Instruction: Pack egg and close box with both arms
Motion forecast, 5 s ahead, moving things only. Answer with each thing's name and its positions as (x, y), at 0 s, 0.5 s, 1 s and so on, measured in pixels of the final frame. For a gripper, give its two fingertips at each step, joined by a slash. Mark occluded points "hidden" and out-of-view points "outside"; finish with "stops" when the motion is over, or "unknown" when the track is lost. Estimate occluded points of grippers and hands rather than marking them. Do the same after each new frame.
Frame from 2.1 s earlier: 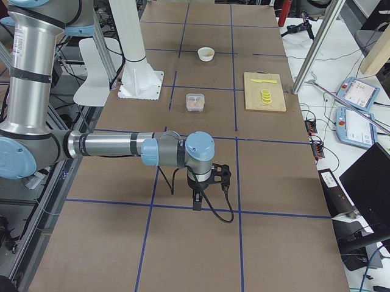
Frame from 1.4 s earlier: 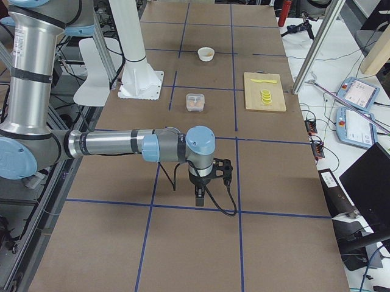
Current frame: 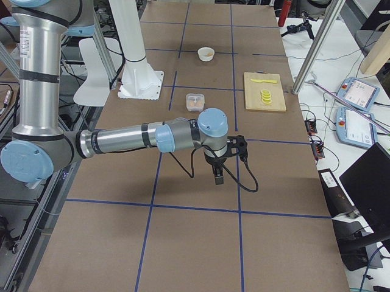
robot's left gripper: outside (229, 3)/(223, 6) (222, 22)/(217, 24) (214, 38)/(211, 41) (212, 49)/(211, 54) (212, 52)/(211, 56) (210, 53)/(208, 58) (207, 55)/(206, 59) stops

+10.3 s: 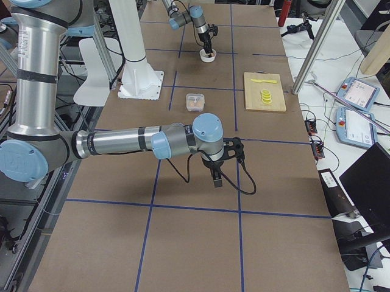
brown egg: (210, 55) (210, 55) (210, 55) (210, 53) (211, 52) (212, 54) (214, 57) (209, 68) (204, 78) (199, 87) (195, 91)
robot's left gripper: (211, 55)/(209, 59) (211, 56)/(210, 60) (211, 57)/(209, 60) (211, 56)/(210, 59) (210, 51)/(209, 53) (213, 51)/(211, 52) (215, 60)/(211, 60) (208, 71)/(202, 72) (205, 81)/(198, 83) (202, 89)/(195, 91) (198, 93)/(191, 94)

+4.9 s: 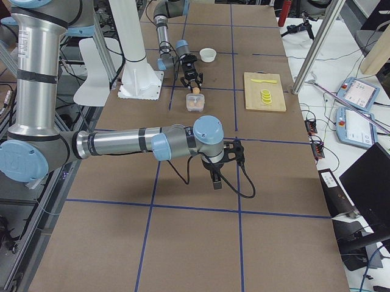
brown egg: (196, 91) (194, 91) (193, 92) (193, 93) (193, 94) (194, 96) (196, 97) stops
robot's left gripper: (199, 92)/(192, 94) (196, 94)/(189, 95) (196, 94)/(189, 95) (196, 94)/(189, 95) (196, 94)/(189, 95) (196, 93)/(188, 95) (196, 92)/(188, 94) (199, 87)/(191, 88) (211, 73)/(200, 75) (227, 50)/(217, 54) (243, 25)/(234, 32)

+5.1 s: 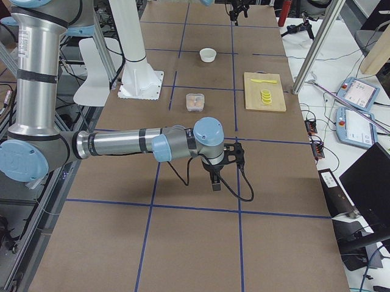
robot's left gripper: (244, 21)/(235, 28) outside/(237, 5) outside outside outside outside outside outside outside outside outside
robot's right gripper: (214, 166)/(217, 187) (214, 165)/(217, 185) (214, 160)/(217, 180) (205, 138)/(209, 155) (196, 119)/(197, 134) (195, 98)/(196, 112) (196, 89)/(196, 102) (202, 95)/(203, 108) (213, 117)/(218, 130) (214, 160)/(221, 178) (200, 184)/(203, 205)

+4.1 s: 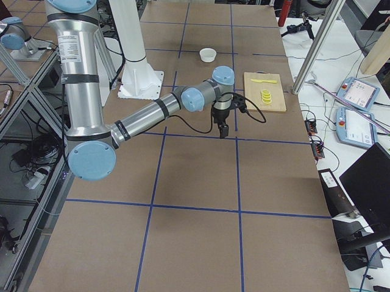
robot's right gripper: (215, 124)/(221, 138) (210, 169)/(217, 187) (200, 185)/(202, 206) (199, 186)/(201, 207) (199, 187)/(201, 208) stops

